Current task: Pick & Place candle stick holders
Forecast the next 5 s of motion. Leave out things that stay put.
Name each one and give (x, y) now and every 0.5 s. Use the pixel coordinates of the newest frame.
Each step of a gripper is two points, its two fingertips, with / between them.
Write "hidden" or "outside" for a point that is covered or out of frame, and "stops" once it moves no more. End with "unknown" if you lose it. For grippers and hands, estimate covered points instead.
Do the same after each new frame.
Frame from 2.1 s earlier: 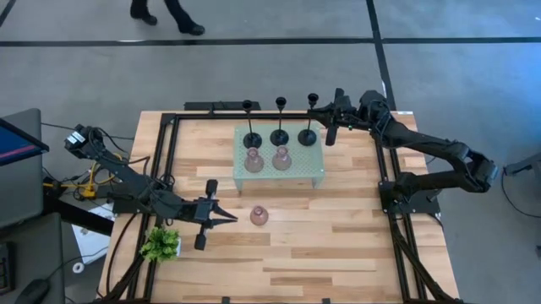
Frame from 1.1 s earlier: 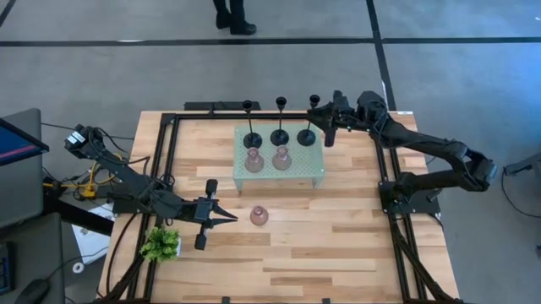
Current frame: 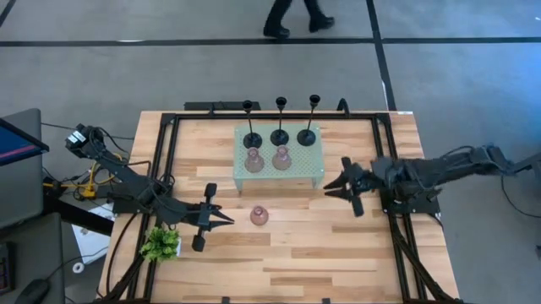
pink glass candle holder: (259, 215) (259, 215) (259, 215) (259, 215) (259, 215) (259, 215) (257, 211) (257, 209) (257, 209) (275, 229) (306, 199)
robot's left gripper: (234, 221)/(234, 222) (228, 232)/(228, 233) stops
robot's right gripper: (325, 193)/(324, 188) (312, 215)/(312, 211) (288, 232)/(288, 228) (269, 237)/(270, 234) (260, 234)/(262, 228) (259, 234)/(263, 218) (256, 222)/(262, 207) (249, 211)/(257, 197) (251, 208)/(254, 202) (266, 230)/(268, 224) (299, 198)/(303, 191)

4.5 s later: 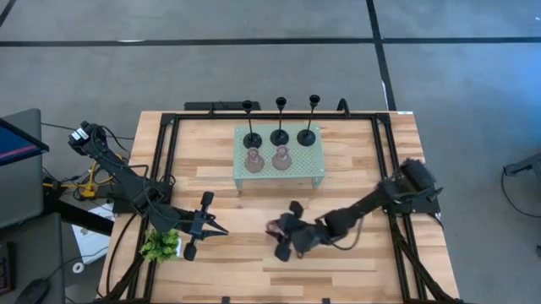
pink glass candle holder: (275, 229) (306, 199) (310, 164) (311, 158) stops
robot's right gripper: (266, 230)/(268, 224) (299, 198)/(303, 191) (303, 163)/(308, 157) (304, 154)/(308, 148) (305, 151)/(309, 146) (303, 152)/(308, 147) (302, 155)/(310, 146) (302, 153)/(313, 140) (324, 156)/(329, 139) (323, 194)/(324, 174) (317, 207)/(316, 187)

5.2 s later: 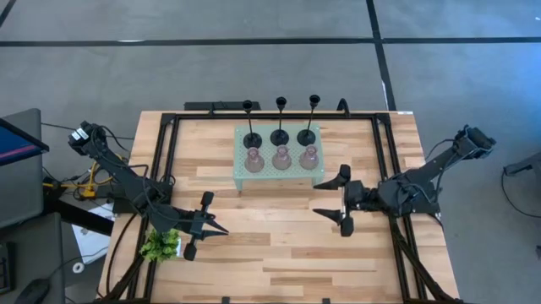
robot's left gripper: (228, 232)/(228, 233) (229, 232)/(228, 233) (229, 232)/(228, 233) (229, 232)/(229, 233) (229, 232)/(229, 233) (229, 232)/(229, 234) (229, 232)/(229, 234) (230, 232)/(229, 234) (238, 215)/(238, 216) (247, 191)/(247, 191) (255, 170)/(255, 170)
robot's right gripper: (314, 210)/(314, 189) (311, 203)/(313, 181) (307, 188)/(311, 168) (305, 180)/(311, 161) (305, 179)/(311, 161) (305, 179)/(310, 161) (307, 176)/(310, 167) (310, 172)/(310, 171) (310, 174)/(310, 174) (314, 171)/(314, 171) (314, 171)/(314, 171)

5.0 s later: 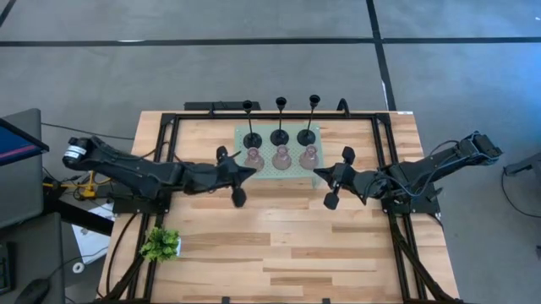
robot's left gripper: (255, 170)/(255, 170) (261, 168)/(261, 168) (264, 165)/(264, 165) (262, 161)/(262, 161) (260, 158)/(260, 158) (258, 157)/(258, 157) (257, 158)/(257, 158) (263, 181)/(263, 181) (256, 188)/(256, 188) stops
robot's right gripper: (314, 171)/(314, 171) (314, 171)/(314, 171) (315, 171)/(315, 171) (315, 171)/(315, 171) (315, 171)/(315, 171) (315, 171)/(315, 171) (315, 171)/(315, 171) (315, 171)/(315, 171) (311, 172)/(311, 172) (307, 164)/(307, 164) (305, 158)/(305, 158)

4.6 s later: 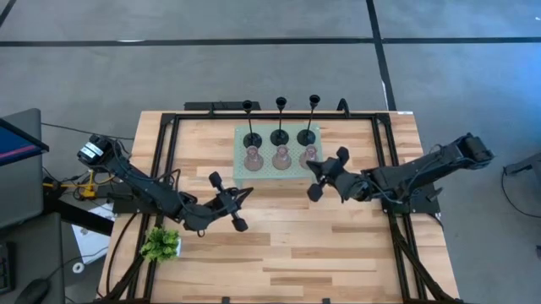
robot's right gripper: (307, 162)/(307, 162) (305, 157)/(305, 157) (307, 154)/(307, 154) (302, 168)/(302, 168) (327, 165)/(327, 165) (324, 156)/(324, 156) (319, 147)/(319, 147) (314, 150)/(314, 150) (321, 162)/(321, 162) (337, 168)/(337, 168) (348, 172)/(348, 172)

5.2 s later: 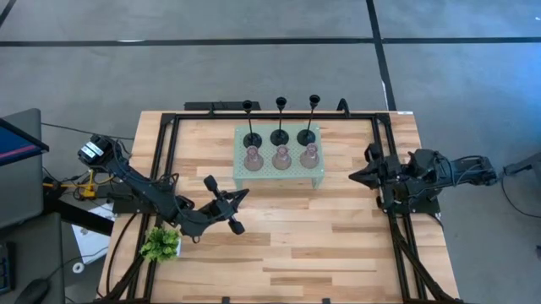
robot's left gripper: (248, 189)/(248, 190) (248, 189)/(248, 190) (248, 189)/(248, 190) (247, 189)/(248, 189) (224, 191)/(224, 192) (219, 189)/(219, 189) (223, 173)/(223, 174) (209, 172)/(209, 172) (211, 185)/(211, 185) (214, 192)/(214, 192) (214, 194)/(214, 195)
robot's right gripper: (349, 177)/(349, 177) (352, 178)/(352, 178) (343, 186)/(343, 186) (343, 195)/(343, 195) stops

